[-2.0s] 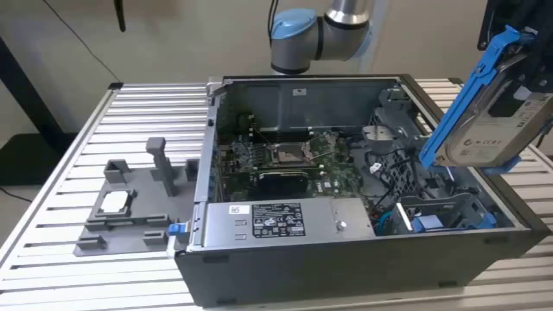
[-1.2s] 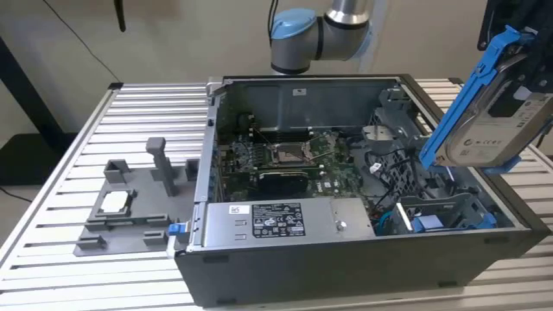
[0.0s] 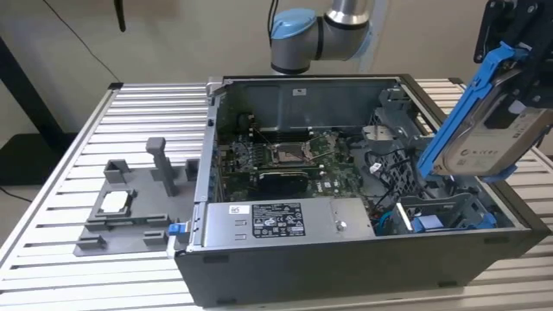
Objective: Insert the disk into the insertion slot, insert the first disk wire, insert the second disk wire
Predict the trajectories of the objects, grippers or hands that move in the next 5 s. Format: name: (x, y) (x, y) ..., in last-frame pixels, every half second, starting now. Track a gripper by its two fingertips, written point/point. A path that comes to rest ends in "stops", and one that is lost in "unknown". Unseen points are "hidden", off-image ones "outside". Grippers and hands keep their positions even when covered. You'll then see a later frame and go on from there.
hard disk in blue caddy: (498, 117) (495, 123) (492, 130) (489, 137) (486, 144) (482, 151) (478, 158) (475, 163) (472, 168) (470, 172) (467, 176)
gripper: (480, 112)/(494, 126) (479, 122)/(492, 136) (477, 128)/(490, 142) (474, 131)/(487, 146) (469, 137)/(481, 152) (465, 144)/(477, 158) (462, 150)/(473, 164) (458, 155)/(469, 170) (455, 160)/(466, 174) (455, 163)/(466, 177) (451, 167)/(462, 181)

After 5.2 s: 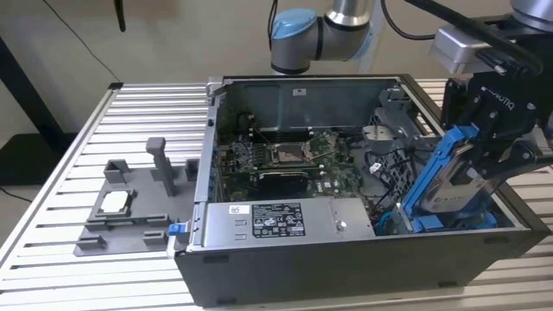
hard disk in blue caddy: (466, 178) (457, 190) (447, 202) (438, 214) (433, 221) stops
gripper: (449, 169)/(460, 183) (445, 170)/(455, 184) (442, 172)/(452, 187) (446, 161)/(459, 180) (447, 155)/(460, 174) (454, 152)/(468, 170) (452, 153)/(466, 171) (453, 152)/(467, 170) (455, 151)/(469, 170) stops

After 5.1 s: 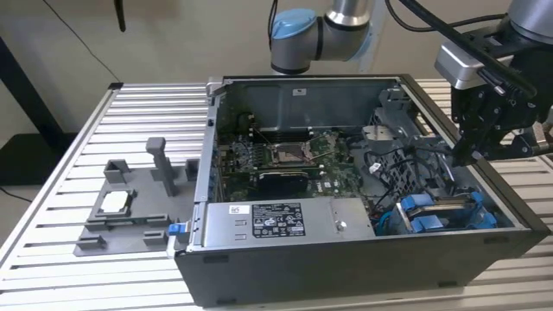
gripper: (460, 154)/(468, 164) (461, 156)/(466, 162) (465, 160)/(469, 166) (469, 164)/(473, 169) (471, 168)/(476, 173) (470, 171)/(475, 176) (471, 173)/(475, 178) (468, 177)/(472, 182) (465, 181)/(469, 186) (464, 185)/(468, 190) (463, 187)/(467, 192)

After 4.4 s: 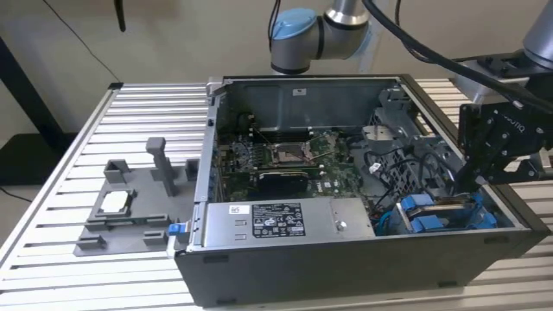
gripper: (464, 184)/(468, 189) (463, 186)/(467, 192) (462, 188)/(466, 194) (461, 189)/(465, 195) (460, 190)/(464, 196) (459, 192)/(463, 197) (458, 194)/(461, 199) (457, 196)/(461, 201) (456, 198)/(459, 203) (459, 189)/(465, 199) (466, 179)/(473, 189)

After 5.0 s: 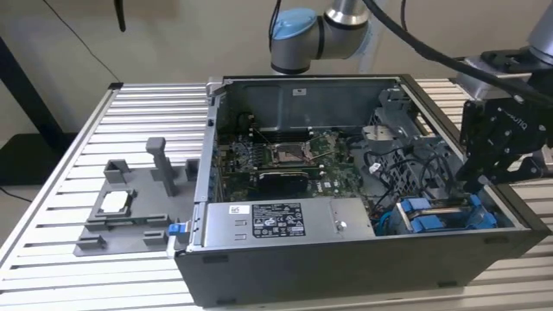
gripper: (466, 179)/(473, 189) (474, 168)/(481, 177) (477, 162)/(485, 172) (473, 157)/(481, 167) (464, 147)/(471, 155) (455, 137)/(462, 145) (447, 136)/(453, 144) (439, 140)/(445, 148) (426, 142)/(432, 150) (413, 143)/(419, 151) (414, 143)/(419, 152)

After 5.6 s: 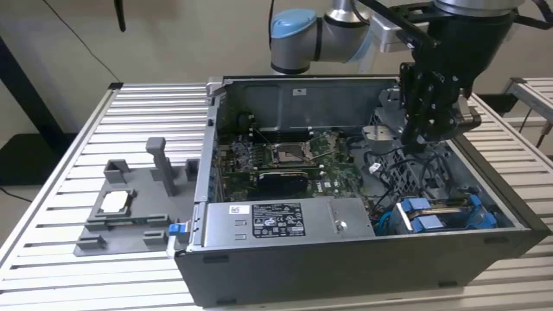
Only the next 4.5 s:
gripper: (410, 143)/(416, 152) (406, 144)/(413, 152) (400, 145)/(406, 153) stops

